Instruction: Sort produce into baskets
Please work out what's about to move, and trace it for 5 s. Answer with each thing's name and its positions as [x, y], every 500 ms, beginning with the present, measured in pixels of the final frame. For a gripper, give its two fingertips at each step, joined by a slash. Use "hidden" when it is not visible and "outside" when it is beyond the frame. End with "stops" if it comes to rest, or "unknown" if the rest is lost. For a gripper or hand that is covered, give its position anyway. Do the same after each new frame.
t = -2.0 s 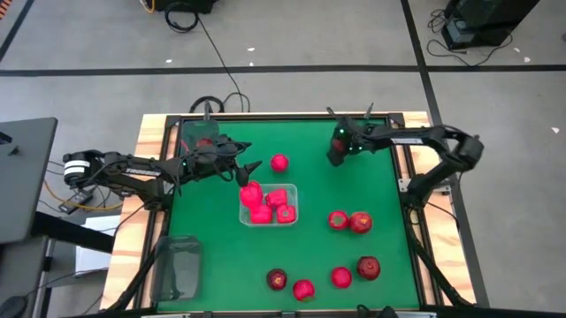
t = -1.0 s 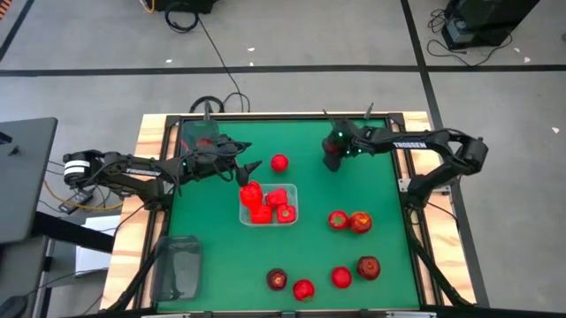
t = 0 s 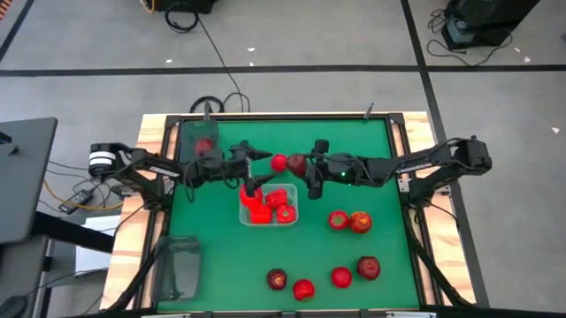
dark red apple: [297, 164] [294, 170] [294, 162] [294, 157] [294, 153] [275, 147] [246, 150] [228, 154] [217, 154] [206, 155] [203, 141]
robot's left gripper: [274, 155]/[277, 175] [287, 159]/[290, 180] [291, 152]/[296, 171] [291, 147]/[298, 166] [292, 150]/[297, 162] [270, 139]/[278, 151] [236, 145]/[245, 156] [215, 152]/[225, 161] [202, 160]/[213, 167] [202, 152]/[214, 158] [193, 141]/[206, 146]
robot's right gripper: [294, 173]/[296, 157] [291, 179]/[292, 162] [290, 171]/[293, 154] [290, 166]/[294, 149] [290, 165]/[294, 148] [306, 152]/[318, 137] [303, 165]/[311, 149] [305, 167]/[313, 152] [301, 171]/[309, 157] stops

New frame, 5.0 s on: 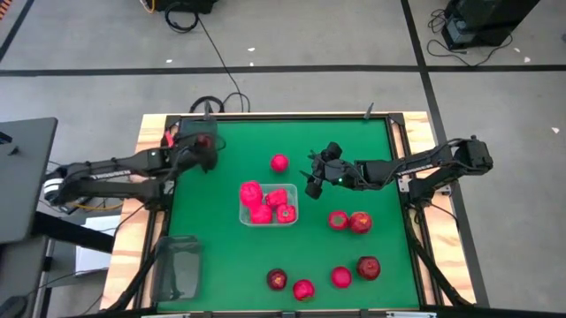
red-yellow apple: [360, 223] [360, 223] [360, 223] [360, 223] [360, 223] [360, 223] [360, 223] [360, 223] [359, 223] [357, 222] [333, 198]
red tomato: [338, 220] [338, 220] [338, 220] [338, 220] [338, 220] [338, 220] [338, 220] [338, 220] [338, 220] [336, 220] [325, 218]
robot's left gripper: [193, 141]/[206, 146] [191, 141]/[210, 148] [200, 137]/[218, 146] [224, 144]/[239, 159] [259, 178]/[267, 199] [270, 185]/[276, 207] [271, 198]/[274, 224] [270, 201]/[273, 226] [270, 201]/[273, 226] [270, 201]/[273, 226] [264, 187]/[272, 211]
robot's right gripper: [300, 171]/[308, 157] [300, 172]/[308, 158] [300, 174]/[307, 160] [310, 171]/[317, 156] [336, 200]/[340, 185] [346, 206]/[352, 191] [353, 223]/[360, 209] [361, 229]/[368, 216] [361, 225]/[366, 217] [363, 220]/[363, 219] [345, 196]/[345, 196]

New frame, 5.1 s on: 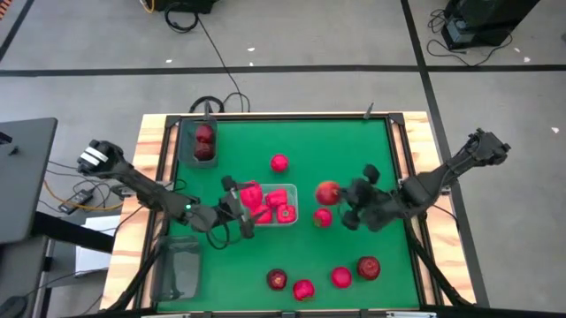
red-yellow apple: [328, 193] [279, 177] [266, 180] [266, 183] [249, 164] [200, 126] hidden hidden hidden [194, 142] [194, 142]
robot's left gripper: [258, 183]/[268, 207] [238, 181]/[248, 205] [251, 176]/[259, 199] [263, 174]/[269, 198] [242, 154]/[252, 171] [186, 126]/[204, 131] [183, 129]/[202, 130] [181, 128]/[201, 130] [211, 132]/[228, 142] [257, 185]/[262, 209] [265, 214]/[266, 240]
robot's right gripper: [337, 191]/[337, 190] [285, 169]/[285, 168] [273, 176]/[273, 175] [272, 182]/[272, 182] [274, 176]/[276, 169] [286, 179]/[289, 171] [286, 187]/[289, 178] [288, 191]/[290, 182] [323, 207]/[325, 199] [348, 243]/[351, 236] [370, 263]/[375, 257]

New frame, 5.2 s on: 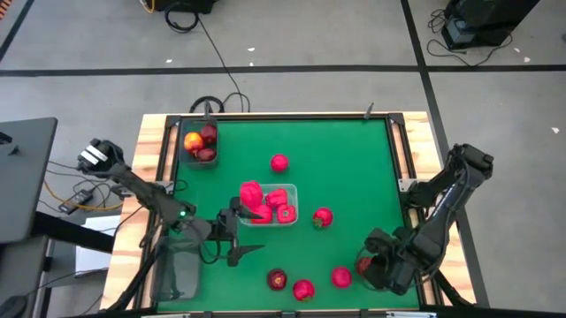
large red apple: [368, 268] [368, 268] [368, 268] hidden hidden [375, 271] [374, 268] [337, 255] [293, 238] [279, 225] [272, 213]
robot's left gripper: [264, 219]/[264, 245] [260, 231]/[258, 257] [257, 237]/[254, 264] [257, 235]/[254, 262] [257, 235]/[254, 262] [257, 235]/[254, 261] [256, 233]/[255, 260] [264, 233]/[264, 260] [274, 225]/[273, 251] [279, 210]/[280, 235] [280, 203]/[281, 224]
robot's right gripper: [375, 265]/[380, 258] [371, 268]/[377, 259] [367, 284]/[380, 264] [361, 277]/[374, 258] [369, 271]/[378, 261] [375, 276]/[393, 260] [370, 272]/[387, 259] [333, 260]/[345, 241] [287, 253]/[286, 230] [280, 234]/[278, 213] [277, 226]/[275, 204]

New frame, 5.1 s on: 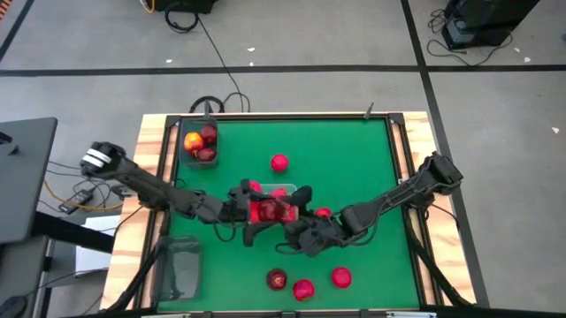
large red apple: [271, 210] [238, 227] [205, 244] [186, 254] hidden hidden hidden [198, 147] [197, 147] [194, 149] [193, 150]
robot's left gripper: [275, 199]/[277, 220] [223, 204]/[229, 223] [187, 242]/[191, 262] [190, 236]/[194, 255] [200, 199]/[207, 221] [196, 149]/[212, 163] [196, 133]/[212, 144] [188, 144]/[204, 152] [189, 142]/[207, 152] [187, 136]/[204, 146] [187, 130]/[205, 140]
robot's right gripper: [280, 221]/[279, 199] [296, 225]/[303, 202] stops

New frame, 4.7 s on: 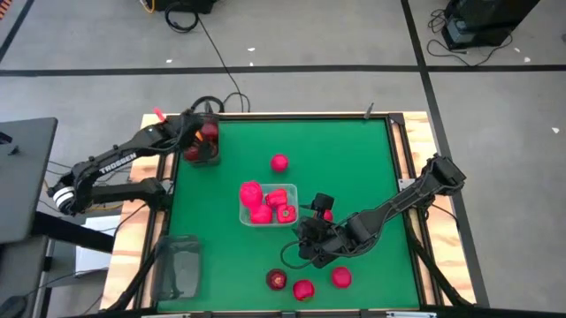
dark apple with yellow top: [277, 279] [277, 279] [277, 279] [277, 279] [277, 279] [277, 279] [276, 278] [274, 269] [269, 244] [264, 227] [230, 139]
robot's left gripper: [187, 132]/[205, 143] [188, 131]/[206, 141] [199, 129]/[215, 141] [229, 157]/[235, 175] [249, 214]/[244, 241] [257, 236]/[253, 263] [258, 237]/[254, 264] [257, 237]/[254, 263] [266, 233]/[264, 260] [267, 216]/[269, 236] [224, 133]/[236, 146]
robot's right gripper: [293, 228]/[300, 206] [293, 229]/[300, 206] [293, 229]/[300, 206] [313, 233]/[317, 211] [292, 278]/[286, 252] [284, 288]/[277, 264] [279, 291]/[272, 268] [277, 281]/[273, 265] [270, 255]/[270, 235] [268, 243]/[270, 221] [289, 231]/[297, 207]

